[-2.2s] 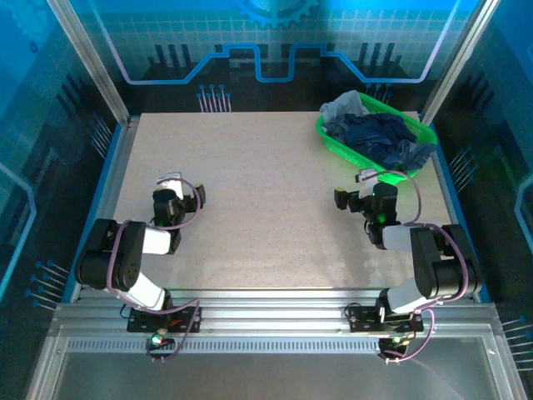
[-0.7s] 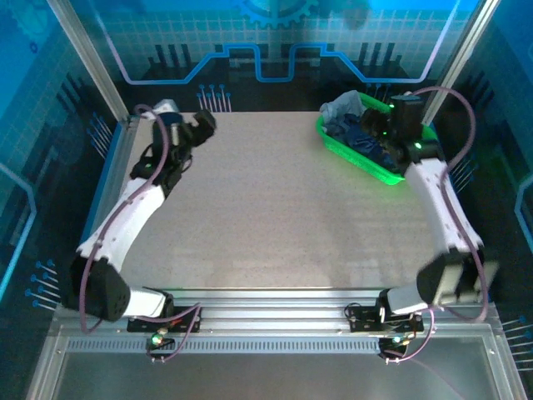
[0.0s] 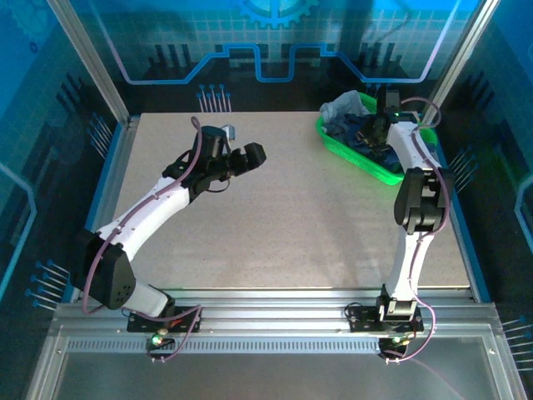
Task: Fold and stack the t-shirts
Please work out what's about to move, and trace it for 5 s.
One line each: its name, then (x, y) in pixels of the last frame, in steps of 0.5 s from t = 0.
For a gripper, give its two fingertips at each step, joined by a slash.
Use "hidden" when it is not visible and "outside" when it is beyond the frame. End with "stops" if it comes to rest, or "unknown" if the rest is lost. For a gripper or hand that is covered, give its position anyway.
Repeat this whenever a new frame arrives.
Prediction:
navy blue t-shirt: (375, 138) (374, 133) (333, 151) (292, 168) (258, 186) (249, 202) (249, 202) (249, 192) (256, 158) (260, 130) (254, 148)
robot's left gripper: (241, 165)/(262, 155) (250, 161)/(268, 152) (217, 157)/(239, 146) (198, 164)/(218, 154) (195, 179)/(210, 170) (206, 212)/(221, 200) (217, 231)/(228, 219) (223, 218)/(223, 217) (197, 123)/(197, 123) (184, 75)/(184, 74) (160, 79)/(161, 78)
robot's right gripper: (360, 137)/(370, 147) (368, 116)/(368, 117) (312, 76)/(312, 76) (254, 143)/(255, 143) (226, 161)/(235, 161) (271, 208)/(288, 211) (274, 224)/(290, 228) (281, 225)/(281, 225) (314, 112)/(314, 112) (333, 79)/(333, 79) (353, 90)/(353, 90)

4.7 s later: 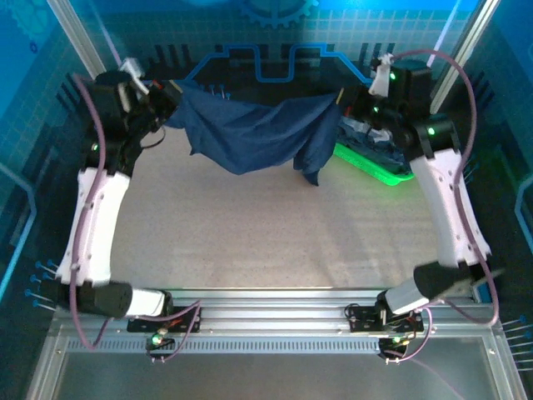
navy blue t-shirt: (255, 131) (253, 160) (271, 96) (237, 142) (211, 179) (211, 179) (214, 180) (222, 194) (219, 196) (217, 197) (233, 187)
robot's left gripper: (175, 88)/(175, 88) (177, 73)/(177, 73) (201, 51)/(201, 51) (221, 34)/(222, 32) (215, 149)/(230, 138) (219, 222)/(233, 216) (245, 201)/(245, 201) (183, 208)/(184, 208) (182, 201)/(182, 201) (180, 183)/(181, 182) (176, 153)/(176, 153)
robot's right gripper: (341, 97)/(341, 97) (339, 85)/(339, 86) (331, 97)/(331, 97) (235, 159)/(236, 159) (268, 167)/(283, 169) (263, 165)/(277, 169) (281, 165)/(291, 169) (253, 160)/(267, 166) (273, 177)/(288, 184) (280, 177)/(281, 177) (313, 152)/(314, 152)

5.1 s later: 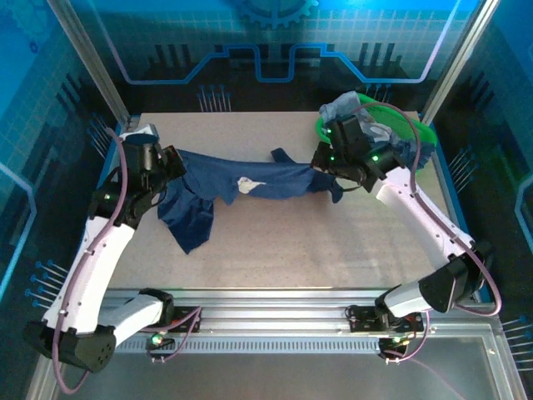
navy blue t-shirt: (236, 185) (249, 193) (247, 194) (247, 194) (246, 195) (245, 197) (245, 198) (245, 197) (242, 186) (238, 168) (235, 144)
robot's left gripper: (174, 156)/(174, 155) (210, 155)/(215, 153) (197, 208)/(207, 203) (204, 216)/(210, 213) (187, 178)/(187, 177) (179, 183)/(179, 183) (179, 183)/(179, 183) (179, 183)/(179, 182) (172, 126)/(172, 126) (114, 85)/(114, 84) (132, 32)/(132, 32)
robot's right gripper: (319, 159)/(320, 159) (319, 172)/(320, 172) (320, 175)/(321, 175) (319, 176)/(320, 176) (309, 184)/(311, 184) (336, 203)/(345, 211) (327, 203)/(332, 213) (328, 207)/(328, 207) (341, 139)/(341, 139) (380, 115)/(381, 116) (334, 68)/(334, 69)

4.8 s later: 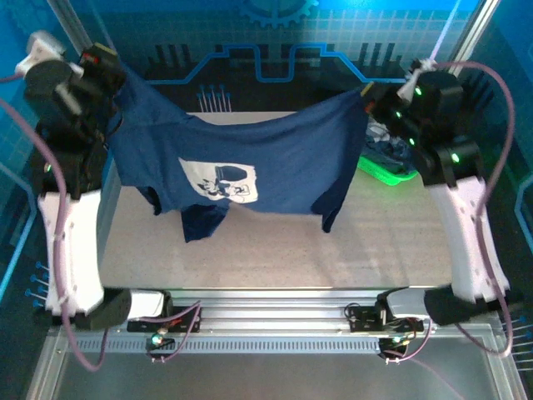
navy blue t-shirt: (236, 157) (233, 125) (233, 146) (233, 167) (233, 188) (239, 189) (242, 190) (242, 191) (238, 194) stops
robot's left gripper: (104, 51)/(105, 51) (125, 30)/(125, 30) (89, 15)/(89, 14) (184, 243)/(184, 242) (199, 252)/(199, 251) (210, 239)/(210, 239) (194, 228)/(199, 217) (180, 168)/(181, 164) (153, 201)/(153, 199) (177, 152)/(179, 148) (157, 193)/(158, 190)
robot's right gripper: (368, 90)/(368, 91) (324, 41)/(325, 41) (342, 36)/(342, 37) (317, 194)/(317, 194) (342, 214)/(342, 214) (354, 219)/(355, 219) (348, 210)/(361, 216) (303, 183)/(310, 185) (277, 180)/(286, 182) (287, 171)/(296, 174) (279, 169)/(289, 171)

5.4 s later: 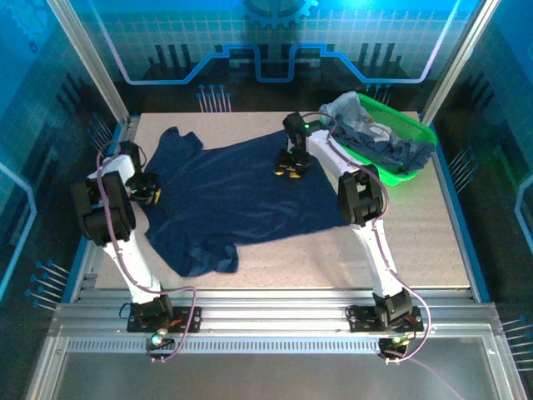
navy blue t-shirt: (236, 197) (228, 201) (228, 201) (231, 188) (234, 175) (236, 170) stops
robot's left gripper: (155, 201)/(156, 199) (146, 221)/(147, 218) (179, 198)/(180, 195) (195, 149)/(197, 144) (167, 192)/(172, 184) (175, 216)/(181, 208) (180, 211)/(183, 206) (176, 217)/(182, 210) (181, 214)/(182, 214) (176, 216)/(177, 216) (174, 220)/(175, 220)
robot's right gripper: (279, 174)/(290, 176) (274, 178)/(286, 180) (282, 178)/(292, 180) (291, 162)/(301, 167) (295, 161)/(307, 166) (311, 200)/(322, 207) (315, 202)/(326, 208) (318, 202)/(330, 208) (323, 206)/(334, 213) (325, 207)/(337, 213) (329, 212)/(339, 217)

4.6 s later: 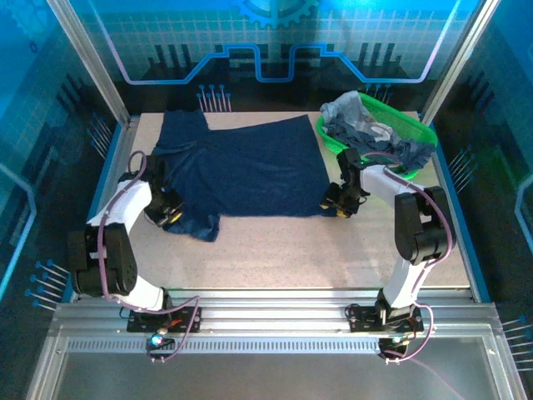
navy blue t-shirt: (236, 170) (236, 170) (232, 178) (227, 189) (228, 185) (229, 177) (229, 174) stops
robot's left gripper: (176, 217)/(177, 217) (174, 221)/(174, 221) (168, 255)/(168, 254) (158, 280)/(158, 279) (170, 219)/(170, 219) (161, 179)/(161, 179) (160, 169)/(160, 169) (156, 165)/(156, 165) (152, 165)/(152, 165) (151, 165)/(151, 165) (144, 166)/(144, 166)
robot's right gripper: (325, 207)/(337, 213) (329, 212)/(339, 217) (337, 215)/(338, 215) (337, 224)/(337, 225) (336, 212)/(337, 212) (327, 188)/(328, 188) (323, 177)/(324, 178) stops

